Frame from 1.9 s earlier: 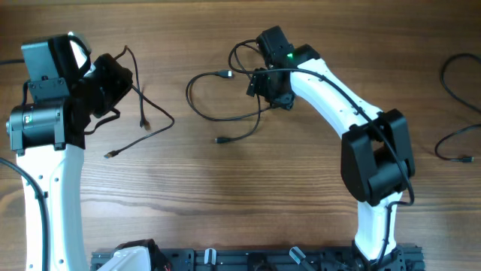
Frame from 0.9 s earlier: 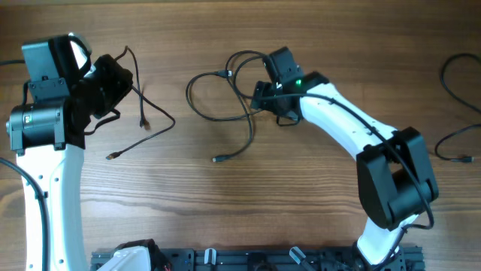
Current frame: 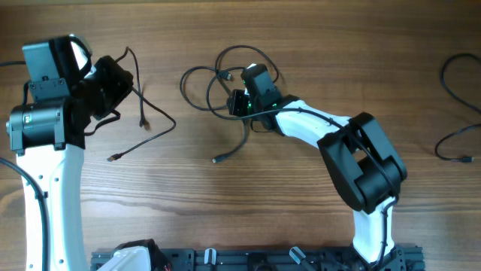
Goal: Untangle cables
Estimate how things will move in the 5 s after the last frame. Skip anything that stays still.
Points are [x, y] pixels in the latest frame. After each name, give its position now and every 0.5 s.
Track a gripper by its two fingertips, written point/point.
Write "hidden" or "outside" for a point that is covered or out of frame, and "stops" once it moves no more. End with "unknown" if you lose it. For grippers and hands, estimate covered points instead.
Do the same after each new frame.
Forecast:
black cable with silver plug: [222, 107] [263, 86] [304, 65] [434, 62] [457, 87] [427, 114] stops
thin black cable: [142, 106] [142, 106] [142, 106] [142, 106] [142, 106] [158, 102] [234, 115] [262, 116] [291, 117] [291, 117] [290, 111]
robot's left gripper: [130, 76]/[131, 76] [130, 76]/[131, 76] [130, 76]/[131, 76] [130, 76]/[131, 76] [130, 76]/[131, 76] [156, 73]/[156, 72] [251, 97]/[253, 97] [235, 92]/[271, 84] [174, 95]/[207, 78] stops
robot's right gripper: [229, 102]/[239, 103] [235, 101]/[236, 101] [323, 33]/[324, 33] [477, 36]/[478, 37] outside [469, 53]/[479, 81] [418, 46]/[438, 67] [410, 57]/[430, 76] [327, 92]/[358, 101] [314, 98]/[332, 96] [316, 105]/[316, 105]

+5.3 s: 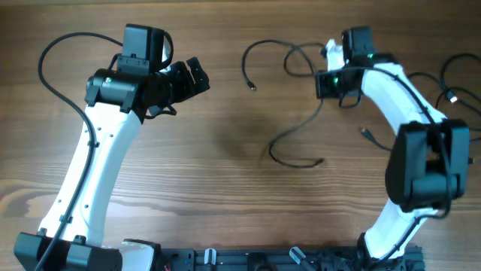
thin black cable: [289, 103] [362, 99] [435, 95] [448, 98] [447, 102] [447, 102] hidden [447, 102] stops
robot's right gripper: [319, 85]/[320, 85] outside outside outside [401, 37]/[445, 45] [382, 74]/[425, 84] [363, 54]/[409, 54] [337, 79]/[383, 66] [334, 133]/[377, 119] [323, 148]/[361, 136] [323, 148]/[361, 136]

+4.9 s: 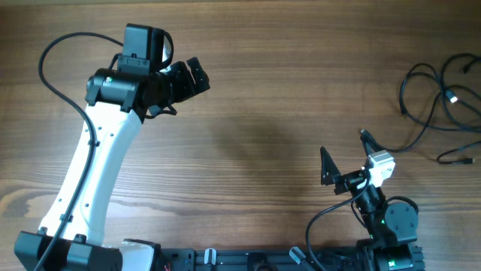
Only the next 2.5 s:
robot's left gripper: [172, 95]/[207, 79] [168, 97]/[204, 81] [150, 83]/[188, 78] [128, 139]/[163, 135] [133, 145]/[167, 142] [133, 145]/[167, 142]

